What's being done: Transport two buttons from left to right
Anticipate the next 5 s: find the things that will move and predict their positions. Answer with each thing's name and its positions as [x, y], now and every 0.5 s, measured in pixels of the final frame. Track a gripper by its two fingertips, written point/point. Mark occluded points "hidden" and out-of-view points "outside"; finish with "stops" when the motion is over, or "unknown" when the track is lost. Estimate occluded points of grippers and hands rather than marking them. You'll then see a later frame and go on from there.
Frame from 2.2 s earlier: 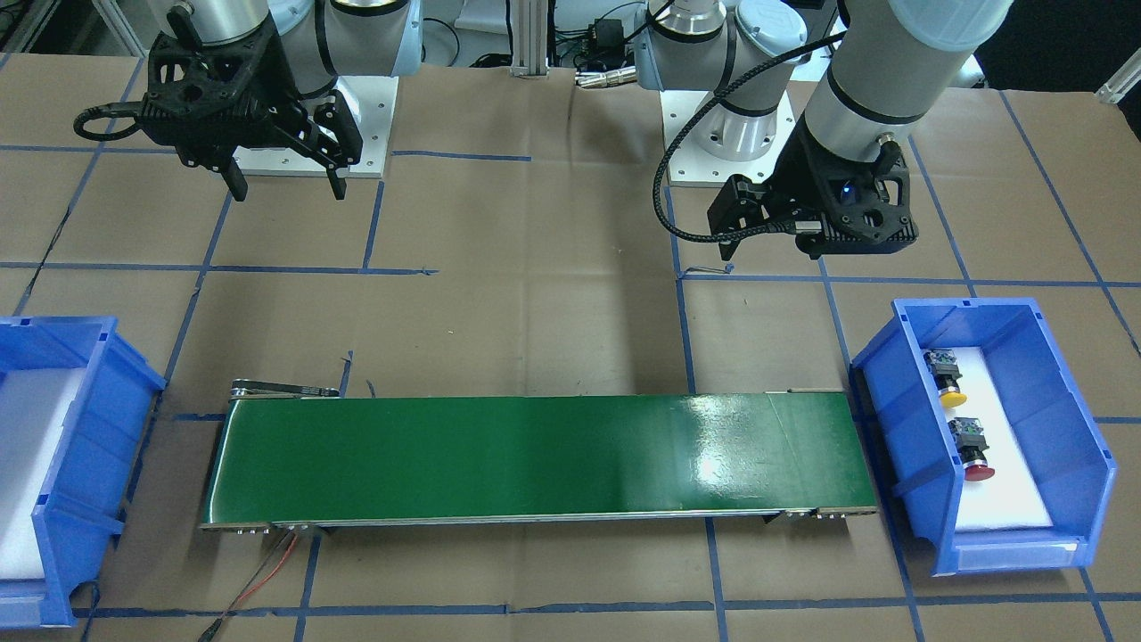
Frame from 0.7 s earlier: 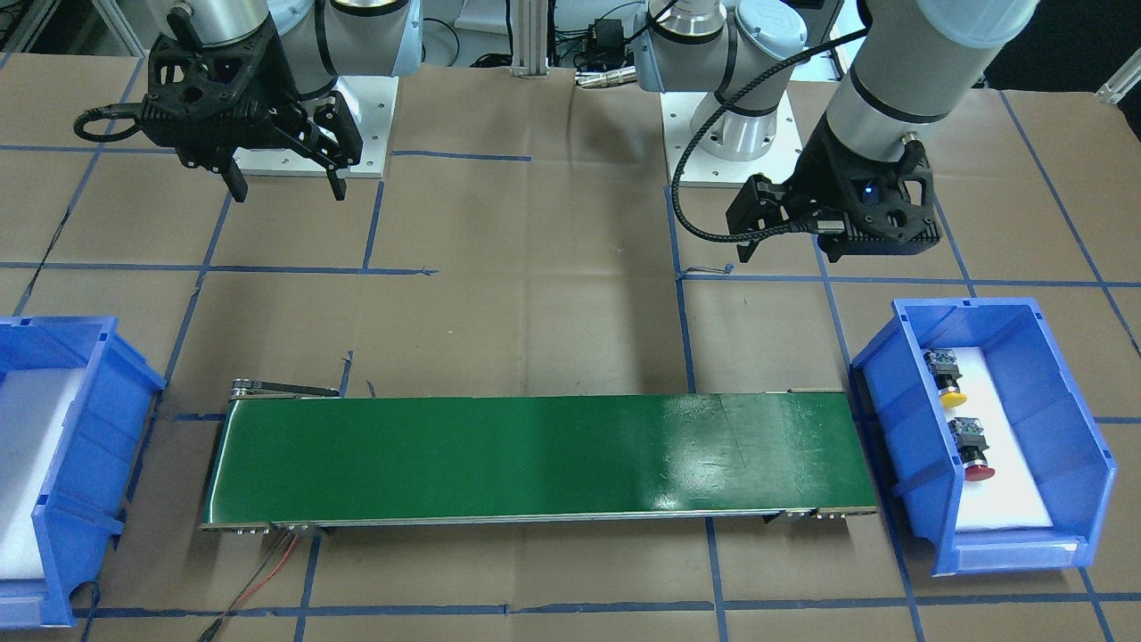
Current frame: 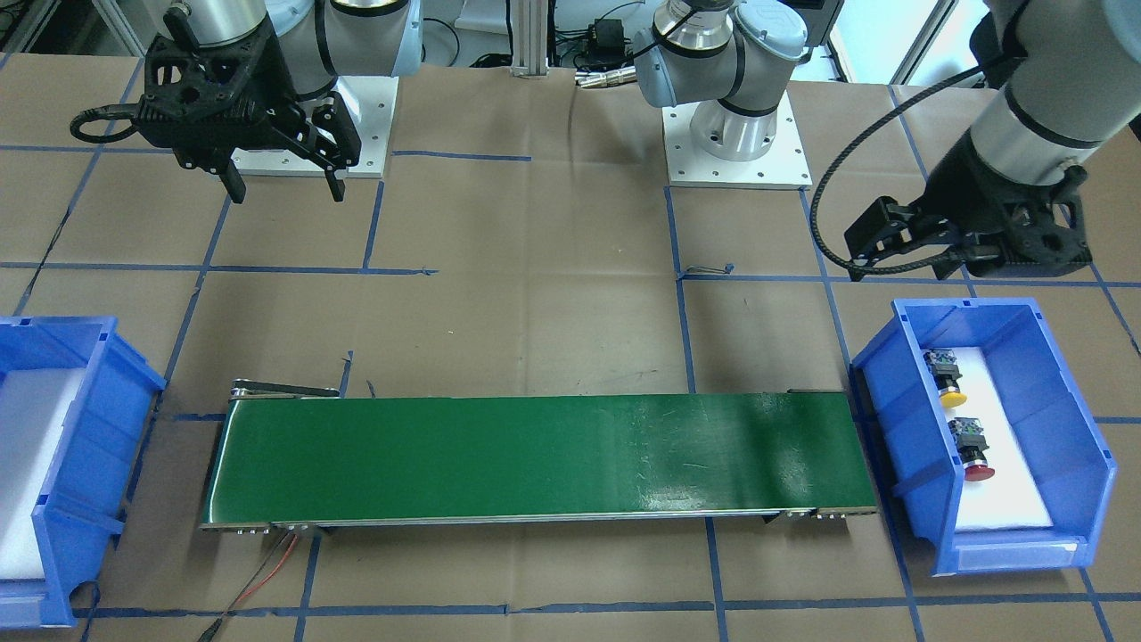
yellow push button: [947, 378] [947, 378] [947, 378] [947, 378] [947, 378] [947, 378] [949, 377] [956, 375] [997, 367] [1046, 357] [948, 395]
robot's left gripper: [966, 277]/[889, 278] [1059, 299]/[987, 298] [1073, 335]/[1002, 330] [1040, 357]/[973, 351] [1004, 371]/[944, 368] [977, 379]/[920, 378] [962, 380]/[914, 380] [953, 383]/[928, 383] [1010, 369]/[984, 369] [1056, 367]/[1026, 366] [961, 411]/[929, 413]

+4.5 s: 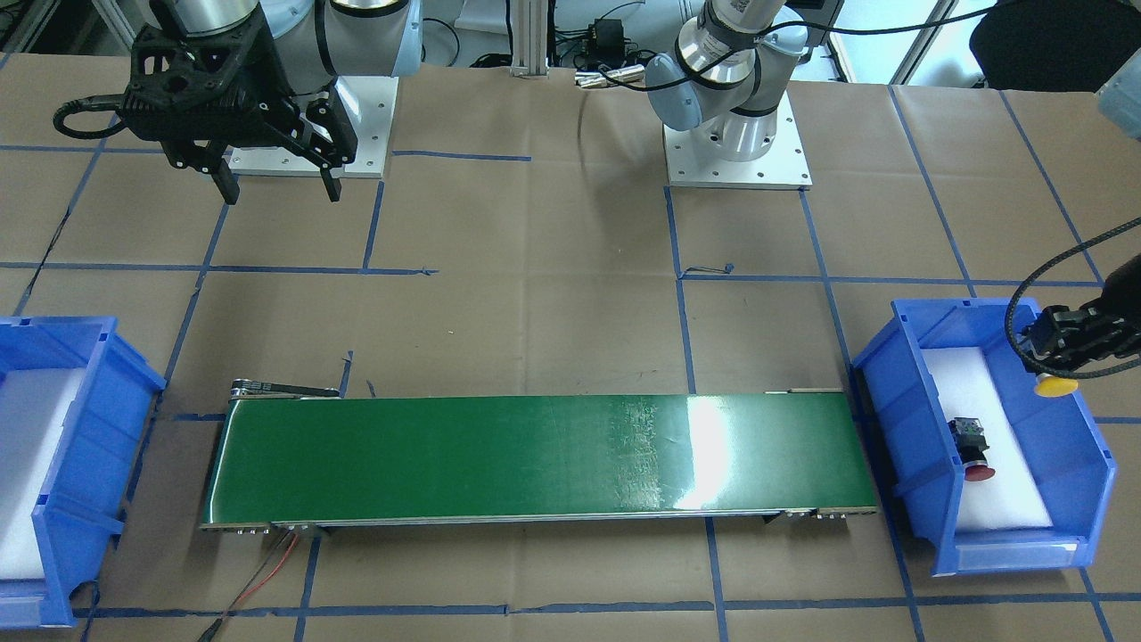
yellow push button: [1048, 357] [950, 394] [852, 432] [793, 450] [777, 447] [760, 444] [743, 442] [725, 442] [706, 443] [688, 443] [671, 444]
robot's left gripper: [1057, 367]/[1027, 365] [964, 410]/[932, 412] [854, 449]/[823, 453] [803, 451]/[775, 456] [792, 440]/[764, 444] [836, 442]/[769, 453] [878, 397]/[801, 408] [918, 383]/[839, 390] [1028, 384]/[952, 387] [1087, 385]/[1015, 384] [1064, 399]/[996, 398]
robot's right gripper: [335, 197]/[242, 200] [332, 197]/[238, 200] [331, 197]/[238, 200] [331, 197]/[237, 200] [331, 197]/[237, 200] [331, 197]/[237, 200] [332, 197]/[238, 200] [333, 197]/[239, 200] [332, 198]/[238, 201] [330, 214]/[235, 217] [329, 221]/[233, 225]

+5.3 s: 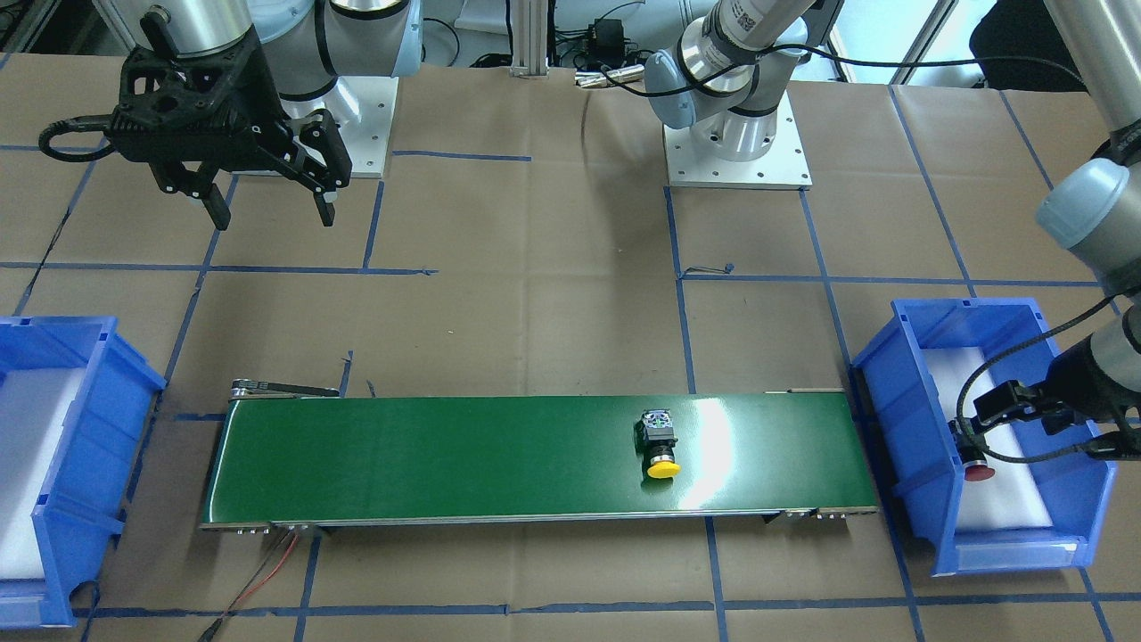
yellow push button: [660, 444] [641, 445] [622, 446] [606, 446] [590, 446] [573, 446] [552, 446] [533, 447] [515, 448] [497, 448] [480, 448]
red push button: [972, 449] [972, 449] [972, 449] [972, 449] [983, 447] [1009, 435] [1066, 394] [996, 411] [930, 427] [885, 436] [841, 445]
robot's left gripper: [1046, 424]/[980, 424] [1013, 442]/[950, 442] [1000, 449]/[939, 450] [999, 452]/[940, 453] [990, 456]/[961, 457] [1025, 446]/[998, 446] [1083, 402]/[1053, 402] [1058, 411]/[1026, 410] [950, 432]/[919, 433] [879, 439]/[848, 440] [856, 453]/[827, 454]

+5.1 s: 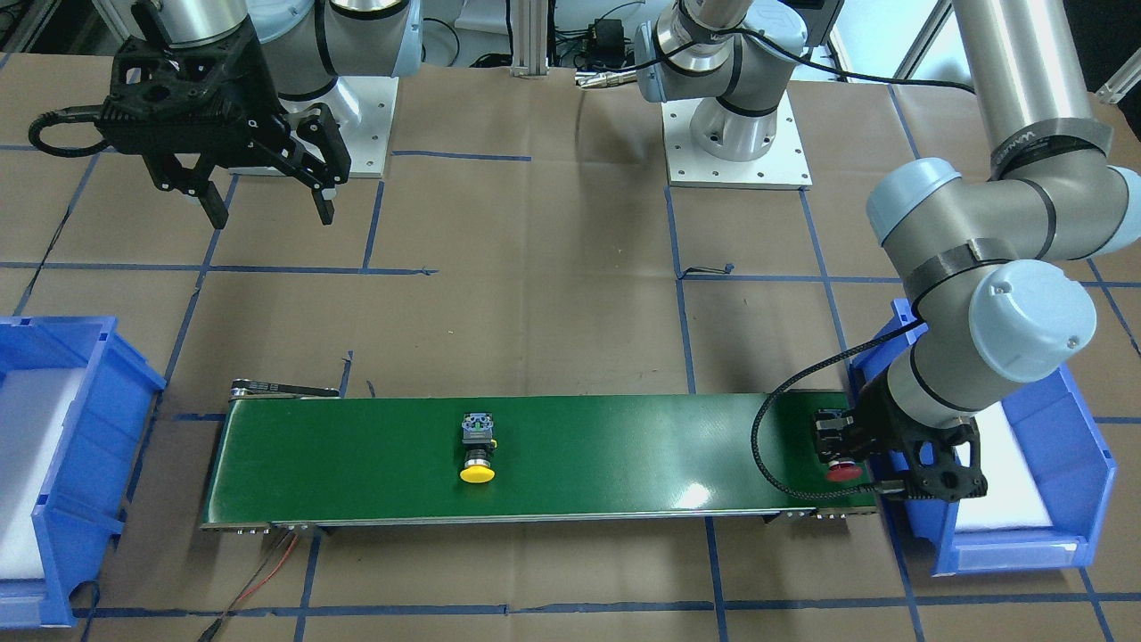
yellow push button: [478, 448] [460, 448] [441, 448] [422, 448] [402, 449] [383, 449] [366, 450] [350, 451] [281, 444] [189, 435] [139, 430]
red push button: [836, 446] [819, 445] [802, 444] [785, 445] [767, 445] [750, 446] [733, 446] [718, 446] [701, 446] [685, 447] [669, 448]
robot's left gripper: [854, 453]/[825, 454] [835, 448]/[807, 449] [841, 448]/[795, 449] [878, 441]/[806, 443] [895, 373]/[814, 374] [851, 316]/[765, 315] [833, 282]/[751, 279] [844, 279]/[760, 277] stops
robot's right gripper: [328, 220]/[231, 224] [328, 220]/[230, 224] [329, 222]/[233, 225] [340, 271]/[247, 276] [360, 378]/[271, 386] [376, 458]/[294, 465] [385, 467]/[308, 473] [389, 449]/[317, 454] [366, 449]/[312, 452] [298, 448]/[263, 448] [61, 434]/[14, 436]

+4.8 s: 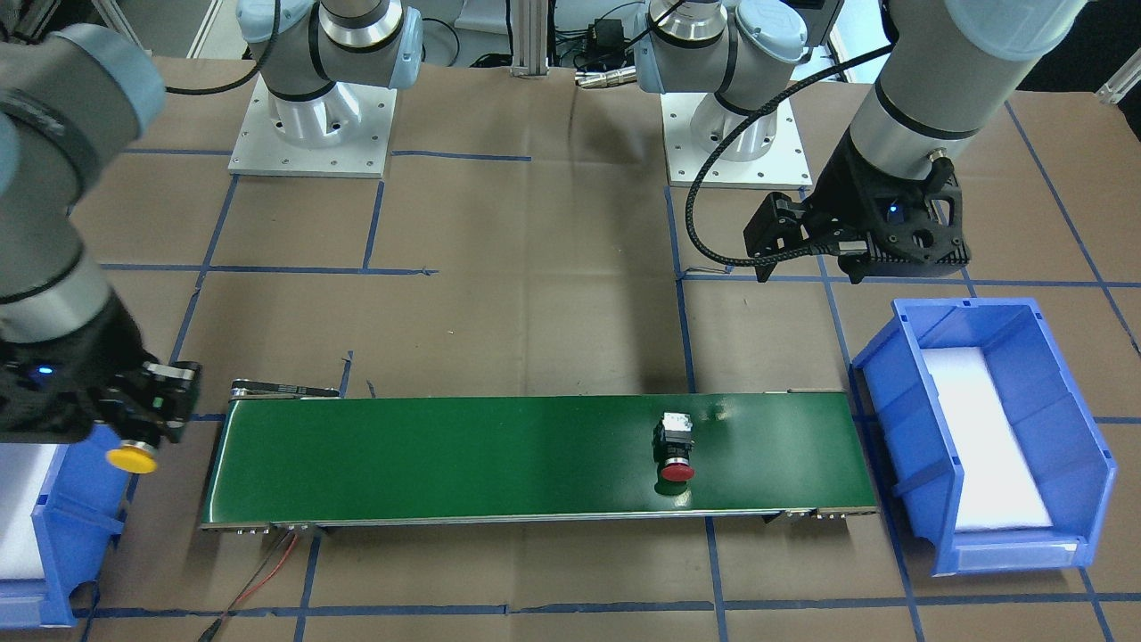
yellow push button: [139, 430] hidden hidden hidden hidden [47, 417] stops
red push button: [676, 448] [660, 448] [645, 448] [629, 448] [613, 448] [597, 448] [581, 449] [566, 449] [551, 449] [535, 449] [520, 449]
robot's right gripper: [185, 434]/[144, 434] outside outside [32, 447]/outside [75, 425]/[42, 431] [72, 416]/[40, 422] [82, 412]/[30, 420] [34, 413]/outside outside [110, 380]/[13, 380] [213, 371]/[110, 372]

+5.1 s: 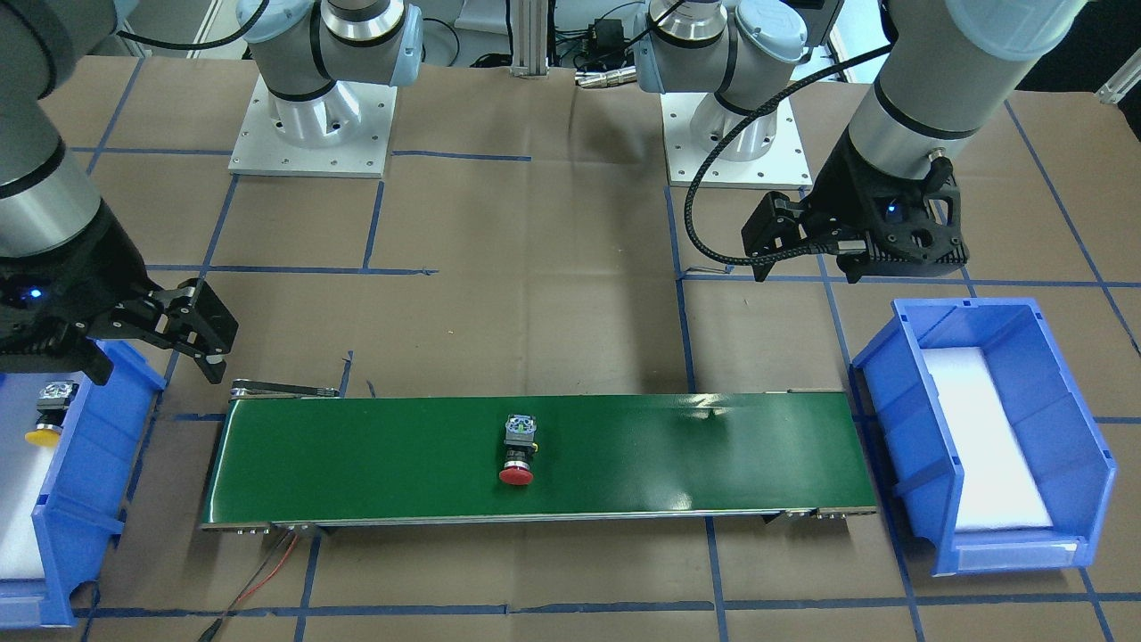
red push button: [519, 449] [504, 449] [489, 450] [473, 450] [457, 451] [440, 451] [423, 451] [406, 452] [388, 453] [370, 454] [361, 449]
robot's right gripper: [219, 373]/[115, 374] [290, 372]/[194, 373] [346, 363]/[261, 366] [354, 387]/[271, 388] [360, 405]/[279, 404] [366, 417]/[287, 416] [368, 437]/[289, 436] [382, 439]/[307, 435] [414, 439]/[342, 436] [415, 455]/[344, 451] [404, 459]/[352, 457]

